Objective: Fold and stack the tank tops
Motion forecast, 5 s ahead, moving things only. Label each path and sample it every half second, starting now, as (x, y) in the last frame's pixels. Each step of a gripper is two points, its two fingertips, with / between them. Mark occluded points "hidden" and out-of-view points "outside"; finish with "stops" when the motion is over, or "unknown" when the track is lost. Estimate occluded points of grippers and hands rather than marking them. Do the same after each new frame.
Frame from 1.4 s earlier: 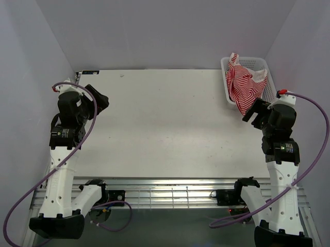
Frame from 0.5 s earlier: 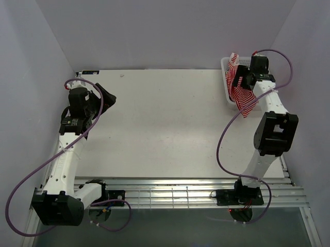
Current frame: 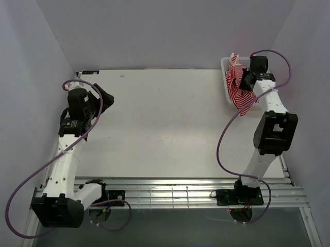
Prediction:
red and white striped tank top: (242, 87) (215, 105) (187, 124) (170, 135) (170, 135) (170, 135) (170, 135) (166, 136) (159, 137) (156, 136) (156, 136)
robot's left gripper: (99, 107)/(112, 97) (99, 104)/(112, 94) (101, 109)/(114, 99) (131, 144)/(145, 137) (148, 158)/(160, 156) (152, 157)/(160, 156) (158, 153)/(158, 153) (152, 141)/(152, 141) (135, 132)/(135, 132) (134, 134)/(134, 134) (134, 135)/(134, 135)
robot's right gripper: (243, 88)/(243, 88) (215, 30)/(215, 29) (194, 115)/(202, 110) (209, 125)/(225, 123) (213, 131)/(229, 131) (214, 132)/(230, 132) (213, 134)/(229, 134) (210, 139)/(225, 137) (196, 147)/(209, 141) (191, 152)/(205, 144) (196, 148)/(199, 147)

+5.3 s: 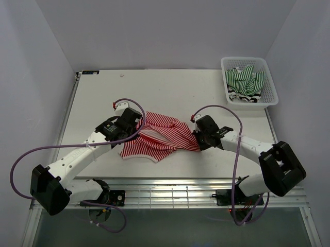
red and white striped tank top: (156, 136) (161, 108) (168, 89) (173, 78) (173, 76) (170, 102) (168, 123) (168, 128) (167, 129) (164, 130) (160, 131)
robot's left gripper: (133, 135)/(133, 135) (125, 95)/(125, 95) (97, 55)/(97, 55) (113, 42)/(113, 42) (113, 12)/(113, 12) (124, 92)/(124, 92) (128, 141)/(140, 134) (143, 127)/(156, 121) (143, 125)/(155, 118) (146, 150)/(157, 139) (142, 127)/(154, 116)
robot's right gripper: (199, 146)/(199, 146) (211, 90)/(211, 90) (233, 61)/(233, 61) (215, 55)/(215, 55) (223, 15)/(224, 15) (211, 90)/(211, 90) (209, 125)/(222, 128) (189, 135)/(202, 135) (185, 133)/(199, 134) (175, 108)/(186, 106) (177, 98)/(190, 95)

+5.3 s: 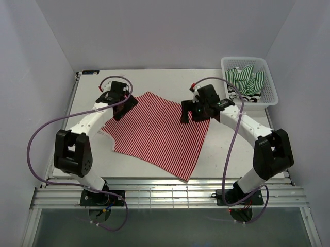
red and white striped tank top: (158, 131) (156, 129) (158, 120) (158, 120) (158, 120) (158, 120) (158, 120) (158, 120) (158, 120) (158, 120) (160, 123)
robot's left gripper: (124, 116)/(136, 105) (123, 123)/(136, 114) (126, 122)/(137, 112) (122, 123)/(134, 112) (119, 154)/(131, 142) (123, 153)/(127, 149) (127, 149)/(127, 148) (127, 149)/(127, 149) (127, 149)/(127, 149) (127, 151)/(127, 150) (126, 153)/(127, 153)
robot's right gripper: (181, 122)/(195, 119) (180, 133)/(194, 133) (187, 106)/(199, 106) (186, 109)/(199, 107) (196, 138)/(211, 138) (198, 140)/(213, 141) (199, 146)/(214, 146) (196, 150)/(211, 151) (197, 152)/(212, 155) (201, 151)/(207, 152) (205, 156)/(205, 156)

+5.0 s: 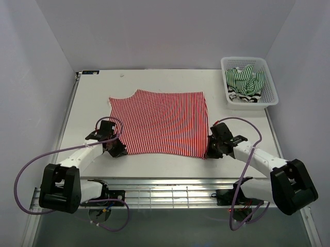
red and white striped tank top: (160, 123) (162, 127) (160, 122) (161, 119) (162, 117) (161, 117) (161, 117) (161, 117) (161, 118) (158, 130) (157, 137)
robot's left gripper: (126, 153)/(127, 153) (128, 150)/(128, 149) (130, 135)/(130, 135) (132, 123)/(133, 123) (132, 119)/(133, 119) (133, 118)/(134, 118) (130, 119)/(142, 110) (140, 123)/(152, 114) (139, 123)/(151, 115) (134, 142)/(146, 132) (131, 131)/(143, 122)
robot's right gripper: (205, 156)/(205, 156) (205, 159)/(205, 159) (206, 145)/(206, 145) (207, 133)/(207, 133) (207, 128)/(207, 128) (207, 125)/(207, 125) (200, 117)/(214, 121) (185, 125)/(198, 127) (185, 123)/(198, 125) (188, 139)/(200, 141) (190, 131)/(203, 133)

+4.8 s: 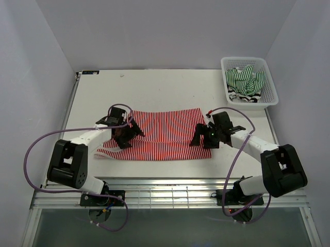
robot's left gripper: (132, 145)/(144, 135) (129, 107)/(142, 99) (125, 111)/(138, 105) (127, 111)/(134, 109) (131, 110)/(131, 110) (131, 110)/(131, 110) (131, 110)/(131, 110) (132, 110)/(132, 110) (132, 110)/(132, 110) (130, 114)/(130, 114) (128, 126)/(128, 126)
robot's right gripper: (190, 144)/(203, 146) (190, 110)/(203, 111) (191, 111)/(204, 112) (191, 113)/(205, 114) (192, 112)/(206, 114) (191, 102)/(205, 103) (193, 106)/(204, 108) (199, 108)/(200, 109) (200, 107)/(200, 107) (201, 114)/(201, 114) (203, 122)/(203, 122)

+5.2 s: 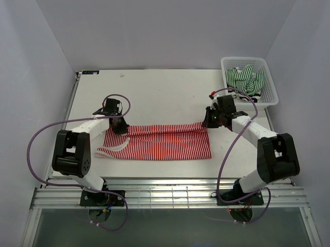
red and white striped tank top: (156, 143) (156, 143) (156, 143) (156, 143) (161, 136) (162, 130) (160, 128) stops
robot's left gripper: (127, 131)/(127, 131) (128, 135)/(129, 134) (123, 131)/(135, 123) (130, 133)/(142, 123) (145, 111)/(155, 102) (160, 97)/(171, 91) (164, 96)/(174, 92) (158, 93)/(170, 89) (140, 159)/(153, 152) (144, 169)/(152, 164) (150, 170)/(151, 169)
robot's right gripper: (203, 125)/(203, 125) (203, 130)/(205, 130) (197, 127)/(210, 127) (184, 136)/(196, 134) (177, 153)/(189, 152) (160, 163)/(172, 160) (157, 162)/(169, 159) (171, 148)/(183, 145) (181, 158)/(192, 157) (180, 162)/(192, 161) (181, 162)/(190, 162)

